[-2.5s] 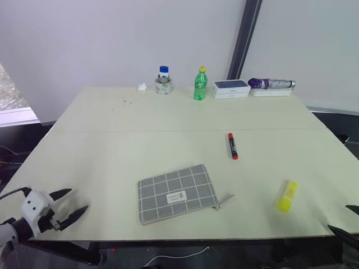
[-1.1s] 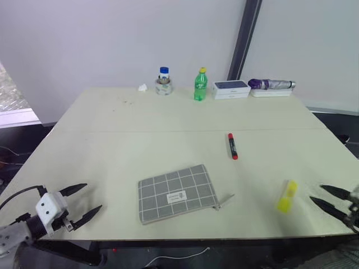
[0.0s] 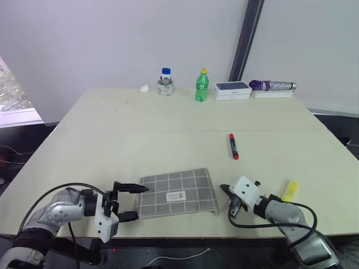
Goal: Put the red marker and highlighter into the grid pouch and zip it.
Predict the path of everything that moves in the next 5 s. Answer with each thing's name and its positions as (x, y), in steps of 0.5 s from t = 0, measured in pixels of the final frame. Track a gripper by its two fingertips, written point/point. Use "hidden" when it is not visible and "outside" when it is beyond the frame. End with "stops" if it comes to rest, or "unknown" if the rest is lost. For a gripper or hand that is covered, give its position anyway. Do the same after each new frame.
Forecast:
gray grid zipper pouch: (178, 193) (178, 187) (177, 178) (179, 165) (180, 165) (177, 158) (184, 164) (185, 162) (178, 161) (168, 159) (171, 159)
left gripper: (149, 189)/(139, 215) (154, 189)/(146, 206) (158, 189)/(155, 196) (158, 173)/(157, 179) (160, 174)/(159, 180) (163, 175)/(163, 180) (167, 170)/(166, 176) (168, 166)/(167, 172) (159, 168)/(159, 173) (150, 166)/(150, 171) (154, 166)/(154, 172)
right gripper: (220, 186)/(229, 206) (223, 178)/(224, 194) (227, 168)/(218, 179) (225, 165)/(209, 179) (207, 173)/(199, 176) (182, 168)/(178, 170) (168, 180)/(165, 184) (163, 179)/(158, 196) (203, 165)/(194, 192) (242, 160)/(219, 169) (237, 151)/(222, 158)

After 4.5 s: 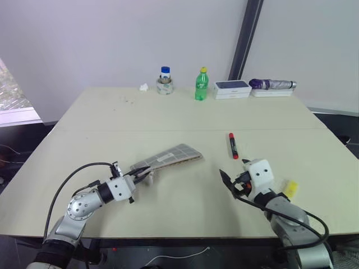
gray grid zipper pouch: (168, 159) (171, 159) (175, 159) (176, 159) (181, 162) (187, 165) (192, 166) stops
red-capped black marker: (233, 146) (230, 141) (226, 135) (211, 160) (203, 166) (193, 168) hidden (206, 164) hidden hidden hidden
yellow highlighter: (288, 197) (288, 197) (288, 197) (288, 197) (288, 197) (288, 197) (288, 197) (288, 197) (289, 198) (295, 202) (291, 194)
left gripper: (150, 166)/(150, 171) (154, 166)/(154, 172) (157, 166)/(157, 172) (158, 166)/(158, 171) (165, 167)/(165, 172) (173, 168)/(172, 174) (177, 170)/(175, 176) stops
right gripper: (242, 160)/(219, 169) (237, 151)/(222, 158) (233, 143)/(225, 147) (221, 164)/(217, 168) (211, 167)/(209, 172) (199, 167)/(198, 171) (192, 165)/(190, 173) (211, 154)/(209, 181) (286, 177)/(259, 182) (300, 198)/(286, 196) (296, 195)/(284, 195)

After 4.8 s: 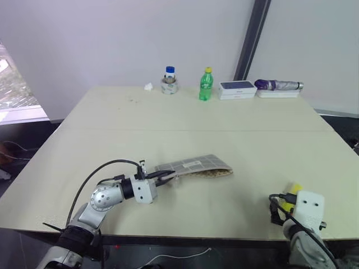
gray grid zipper pouch: (194, 166) (195, 166) (195, 167) (197, 167) (202, 169) (206, 170) (206, 167) (212, 164) (216, 164) (212, 167) (208, 170)
yellow highlighter: (292, 199) (291, 187) (248, 185) (228, 183) (221, 180) (215, 176) hidden hidden hidden hidden hidden
left gripper: (176, 171)/(174, 177) (176, 171)/(175, 177) (177, 171)/(176, 177) (179, 171)/(178, 176) (183, 170)/(181, 175) (186, 169)/(184, 174) (189, 167)/(188, 173) (196, 167)/(195, 173) (200, 168)/(199, 174) (186, 165)/(187, 175) (160, 159)/(167, 181)
right gripper: (296, 201)/(284, 198) (296, 187)/(284, 189) (249, 180)/(243, 188) (227, 175)/(224, 188) (219, 170)/(217, 186) (210, 164)/(210, 185) (214, 178)/(208, 204) (203, 181)/(190, 203) (197, 178)/(190, 186) (223, 179)/(218, 184) (258, 181)/(245, 195)

